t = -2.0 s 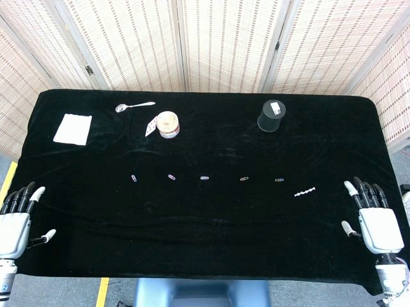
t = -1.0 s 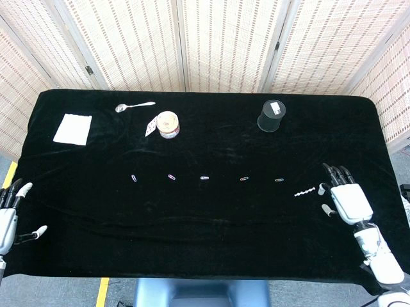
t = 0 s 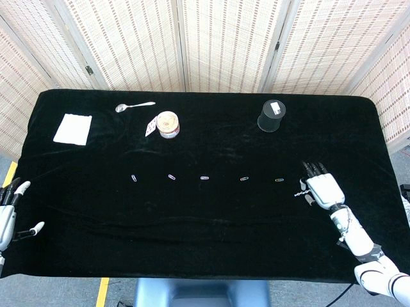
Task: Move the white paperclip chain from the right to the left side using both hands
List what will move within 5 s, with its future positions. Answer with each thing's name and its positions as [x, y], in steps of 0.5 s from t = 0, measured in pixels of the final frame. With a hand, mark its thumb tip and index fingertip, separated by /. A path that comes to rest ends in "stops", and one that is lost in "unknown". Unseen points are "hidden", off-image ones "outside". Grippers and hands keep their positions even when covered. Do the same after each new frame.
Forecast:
white beaded chain: [305, 192] [305, 192] [305, 192] [304, 188] [288, 183] [249, 182] [238, 180] [223, 181] [189, 183] [176, 181] [168, 184]
left robot hand: [43, 223]/[29, 182] [42, 221]/[28, 182] [38, 220]/[24, 182] [36, 219]/[22, 182] [33, 220]/[18, 182] [27, 221]/[10, 182] [20, 223]/[2, 185] [18, 223]/[0, 185] [6, 226]/[0, 188] outside outside
right robot hand: [306, 196]/[303, 190] [301, 195]/[299, 189] [299, 194]/[298, 191] [299, 190]/[298, 187] [283, 185]/[282, 182] [245, 185]/[243, 182] [234, 184]/[232, 181] [219, 185]/[217, 182] [186, 187]/[184, 184] [173, 185]/[172, 182] [164, 188]/[162, 185]

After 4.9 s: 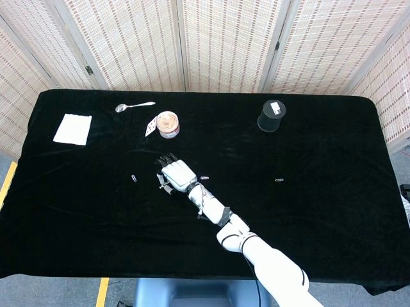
white beaded chain: [168, 182] [168, 191] [174, 198] [173, 195] [171, 192] stops
left robot hand: outside outside outside outside [2, 230]/[0, 191] [56, 227]/[52, 190] [115, 218]/[112, 198] [150, 207]/[147, 194] [163, 202]/[161, 193] [169, 201]/[167, 194] [171, 200]/[169, 191]
right robot hand: [164, 186]/[162, 183] [165, 195]/[163, 192] [171, 201]/[168, 199] [176, 203]/[161, 184] [213, 199]/[193, 166] [319, 217]/[320, 179] [353, 225]/[364, 184] [361, 223]/[376, 182] [370, 223]/[389, 181] [376, 226]/[398, 184] [380, 227]/[402, 185]

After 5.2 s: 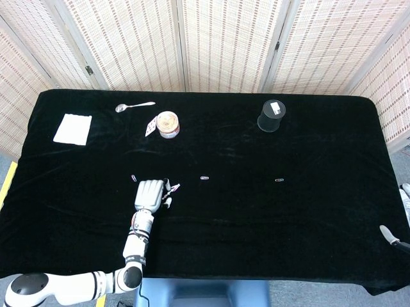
white beaded chain: [171, 192] [170, 191] [169, 190] [169, 190] [168, 189] [168, 188] [166, 186] [160, 184] [154, 182] [147, 180] [140, 177]
orange paperclip: [173, 189] [173, 189] [172, 188] [172, 188] [172, 187] [171, 186] [169, 185] [163, 183] [156, 182] [149, 180] [142, 177]
pink paperclip: [175, 187] [175, 187] [174, 186] [174, 186] [173, 185] [173, 185] [171, 184] [165, 182] [157, 181] [150, 179] [143, 176]
left robot hand: [170, 198]/[169, 190] [167, 197]/[165, 189] [165, 196]/[163, 189] [164, 195]/[162, 191] [163, 194]/[161, 190] [162, 193]/[160, 188] [160, 191]/[159, 187] [156, 188]/[154, 184] [150, 185]/[148, 182] [144, 182]/[142, 179] [138, 179]/[135, 175]
right robot hand: [381, 226]/[403, 185] [379, 224]/[401, 183] [378, 224]/[400, 182] [378, 223]/[399, 181] [377, 223]/[397, 181] [377, 222]/[397, 180] [376, 220]/[396, 178] [375, 218]/[394, 177] [375, 217]/[393, 175] [374, 216]/[391, 174] [373, 216]/[390, 173]

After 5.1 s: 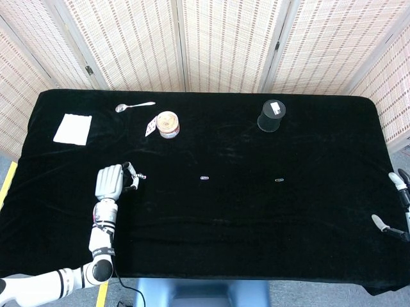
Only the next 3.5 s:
white beaded chain: [139, 176] [132, 175] [131, 176] [129, 175] [121, 187] [115, 190] [123, 196] [134, 203]
orange paperclip: [141, 176] [133, 176] [132, 176] [131, 176] [122, 187] [117, 190] [123, 195] [133, 200]
pink paperclip: [142, 175] [134, 175] [133, 176] [131, 176] [122, 187] [117, 190] [123, 194] [131, 198]
blue paperclip: [134, 178] [134, 178] [134, 178] [132, 177] [124, 189] [119, 192] [123, 192] [130, 193]
left robot hand: [136, 178]/[134, 174] [130, 177]/[127, 173] [128, 178]/[126, 174] [127, 177]/[124, 173] [118, 188]/[115, 185] [114, 193]/[111, 188] [99, 205]/[91, 184] [81, 221]/[65, 179]
right robot hand: [373, 216]/[389, 173] [370, 215]/[385, 173] [368, 213]/[383, 172] [368, 213]/[382, 171] [362, 215]/[374, 172] [360, 215]/[371, 173] stops

